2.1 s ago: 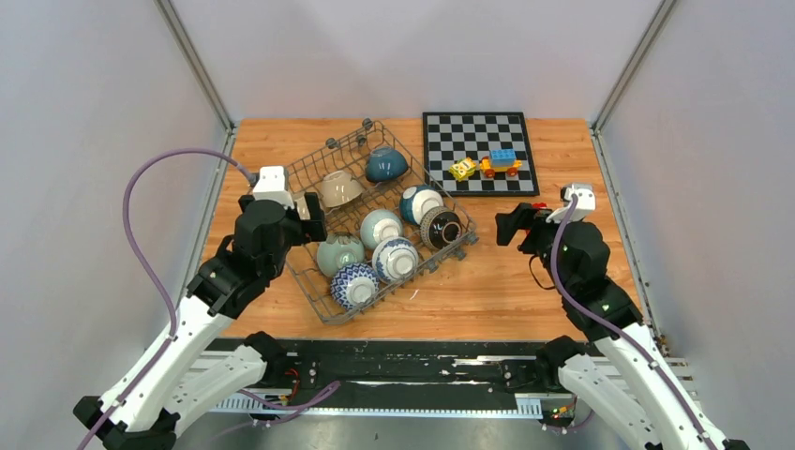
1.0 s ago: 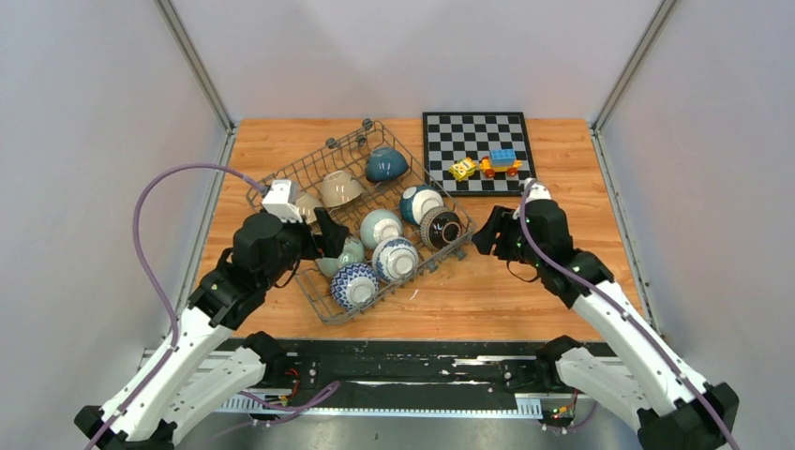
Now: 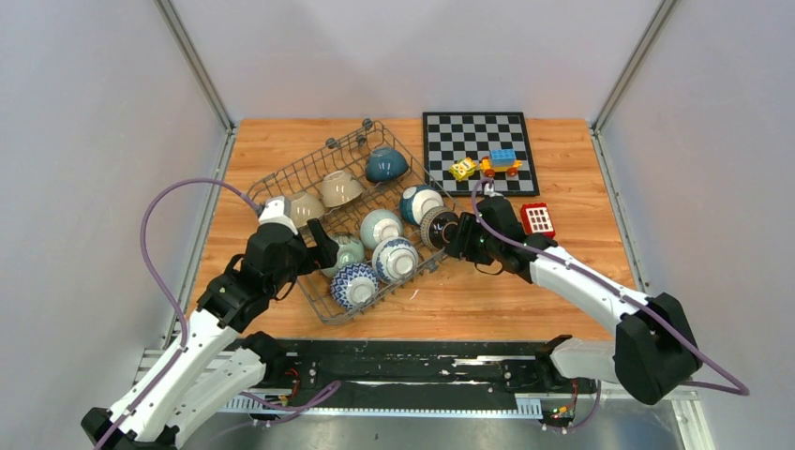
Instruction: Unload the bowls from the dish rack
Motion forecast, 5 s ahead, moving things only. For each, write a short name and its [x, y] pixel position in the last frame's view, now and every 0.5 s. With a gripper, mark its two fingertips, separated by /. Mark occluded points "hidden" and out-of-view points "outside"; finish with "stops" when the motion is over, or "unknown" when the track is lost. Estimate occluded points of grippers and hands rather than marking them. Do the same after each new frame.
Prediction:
robot's right gripper: [446, 250]/[463, 254] [450, 255]/[457, 257] [467, 253]/[469, 253] [443, 243]/[464, 246] [438, 249]/[452, 253] [446, 244]/[451, 246] [454, 241]/[468, 244] [432, 253]/[453, 259] [422, 260]/[436, 268] [426, 262]/[436, 268] [437, 259]/[446, 263]

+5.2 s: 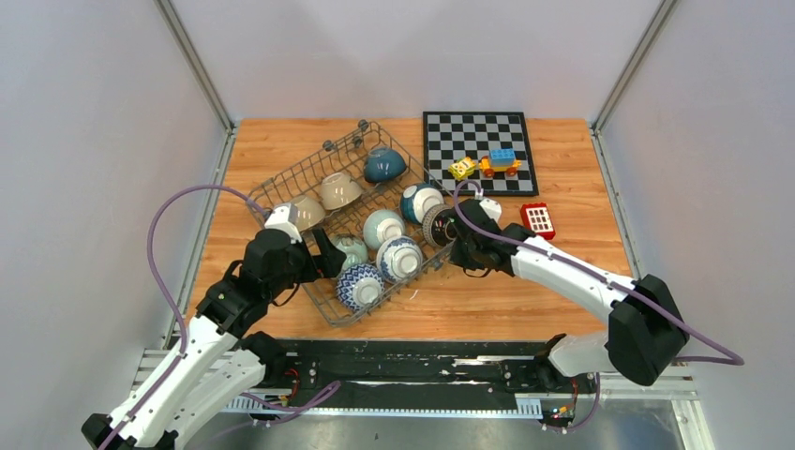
wire dish rack: [363, 223] [363, 223] [363, 223] [363, 223] [363, 223] [363, 223] [363, 223] [363, 223] [368, 230] [373, 238] [382, 247]
blue and red zigzag bowl: [360, 287] [360, 287] [360, 287] [360, 287] [360, 287] [360, 287] [360, 287] [360, 287] [377, 295] [395, 303] [421, 307]
pale green bowl: [344, 256] [344, 256] [344, 256] [344, 256] [344, 256] [344, 256] [344, 256] [344, 256] [356, 267] [368, 278] [387, 287]
white bowl with blue flowers: [399, 259] [399, 259] [399, 259] [399, 259] [399, 259] [399, 259] [399, 259] [399, 259] [411, 262] [423, 265] [438, 263]
pale blue bowl: [384, 230] [384, 230] [384, 230] [384, 230] [384, 230] [384, 230] [384, 230] [384, 230] [392, 235] [399, 239] [409, 243]
dark brown patterned bowl: [443, 225] [443, 225] hidden hidden [443, 225] [443, 225] [443, 225] [443, 225] [449, 223] [455, 220] [458, 216]
dark blue bowl: [384, 164] [384, 164] [384, 164] [384, 164] [384, 164] [384, 164] [384, 164] [384, 164] [381, 170] [378, 176] [372, 184]
beige bowl: [339, 190] [339, 190] [339, 190] [339, 190] [339, 190] [339, 190] [339, 190] [339, 190] [340, 201] [342, 212] [345, 226]
beige bowl: [302, 214] [302, 214] [302, 214] [302, 214] [302, 214] [302, 214] [302, 214] [302, 214] [307, 229] [311, 244] [321, 264]
robot's left gripper: [311, 259]/[344, 254] [309, 263]/[343, 259] [313, 271]/[346, 265] [287, 284]/[320, 269] [283, 289]/[315, 273] [282, 293]/[314, 277] [283, 294]/[315, 279] [287, 295]/[318, 280] [295, 294]/[325, 280] [313, 286]/[342, 275] [335, 274]/[362, 268]
robot's right gripper: [454, 260]/[454, 260] [443, 257]/[464, 260] [422, 259]/[446, 260] [411, 264]/[428, 267] [397, 285]/[414, 289] [388, 281]/[409, 286] [390, 280]/[406, 286] [395, 283]/[400, 286] [407, 284]/[412, 286] [433, 284]/[437, 285] [457, 280]/[461, 280]

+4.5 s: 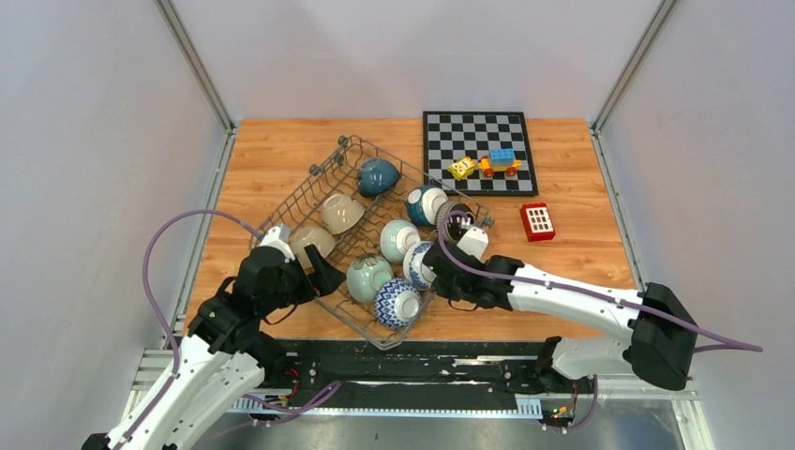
wire dish rack: [374, 239] [383, 247] [383, 255] stops
blue and red zigzag bowl: [396, 303] [423, 307] [442, 304] stops
pale green bowl: [369, 278] [389, 288] [404, 292] stops
white bowl with blue flowers: [424, 265] [440, 262] [449, 257] stops
dark blue bowl: [378, 177] [371, 185] [362, 195] stops
beige bowl: [342, 213] [345, 227] [346, 241] stops
beige bowl: [312, 245] [322, 266] [333, 285] stops
robot's left gripper: [316, 285]/[344, 275] [337, 273]/[364, 268] [345, 260]/[373, 257] [341, 258]/[370, 256] [331, 262]/[362, 260] [315, 260]/[346, 255] [368, 276]/[392, 280] [409, 299]/[431, 299] [421, 312]/[439, 308] [424, 314]/[442, 310] [428, 315]/[443, 311]
robot's right gripper: [436, 283]/[440, 284] [459, 279]/[462, 279] [473, 268]/[476, 268] [473, 266]/[476, 265] [464, 259]/[491, 252] [444, 278]/[461, 271] [451, 281]/[469, 276] [460, 285]/[478, 281] [457, 290]/[471, 288] [454, 296]/[464, 295] [453, 298]/[464, 298]

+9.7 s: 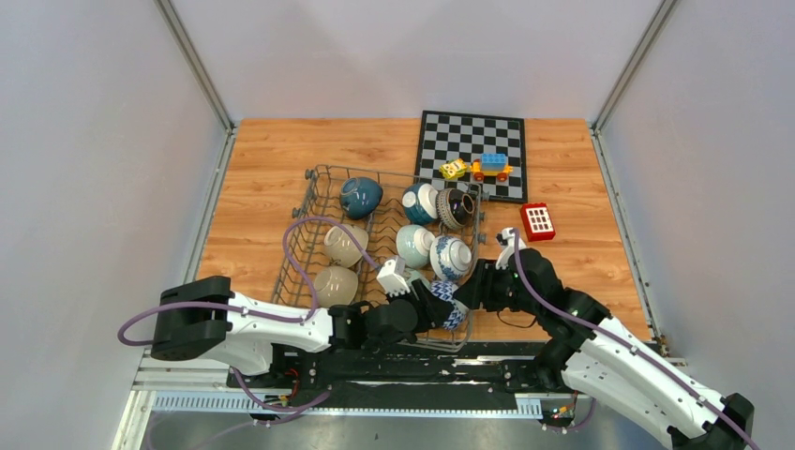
blue and red zigzag bowl: [448, 305] [451, 304] [453, 304] [455, 303] [455, 301] [452, 295] [449, 290] [431, 274] [404, 250] [423, 284] [418, 289]
robot's left gripper: [439, 307]/[452, 304] [442, 308]/[451, 307] [454, 307]/[457, 307] [457, 307]/[457, 307] [457, 305]/[458, 305] [452, 300]/[452, 300] [449, 295]/[449, 295] [441, 264]/[441, 264] [406, 282]/[407, 282] [409, 309]/[409, 310] [400, 318]/[400, 318]
robot's right gripper: [455, 293]/[468, 292] [455, 293]/[468, 293] [456, 291]/[470, 291] [459, 291]/[474, 291] [463, 290]/[480, 289] [466, 289]/[485, 288] [474, 278]/[493, 274] [493, 251]/[514, 240] [480, 234]/[500, 221] [460, 242]/[478, 226] [431, 264]/[445, 246]

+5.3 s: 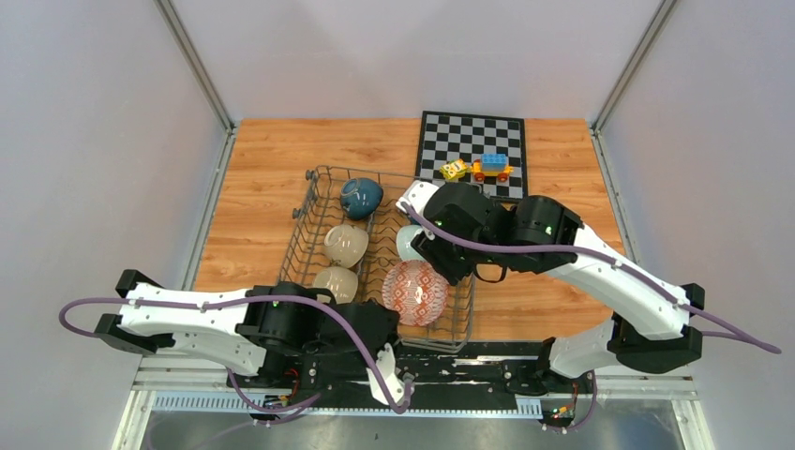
blue and red zigzag bowl: [415, 292] [415, 293] [415, 297] [439, 280] [461, 259] [450, 255] [436, 254] [432, 255] [430, 255] [421, 256] [311, 209]
robot's left gripper: [398, 317]/[398, 317] [398, 318]/[398, 318] [402, 323]/[402, 323] [409, 273]/[405, 318] [374, 217]/[413, 231] [385, 245]/[422, 239] [384, 241]/[414, 240] [397, 248]/[412, 250] [405, 250]/[407, 251] [401, 249]/[401, 250] [285, 183]/[285, 183]
robot's right gripper: [436, 269]/[447, 253] [435, 281]/[442, 272] [435, 278]/[435, 278] [459, 263]/[459, 263] [494, 246]/[494, 246] [479, 248]/[479, 248] [461, 252]/[461, 252] [457, 254]/[457, 254] [455, 255]/[455, 255] [434, 255]/[465, 254] [450, 263]/[481, 254]

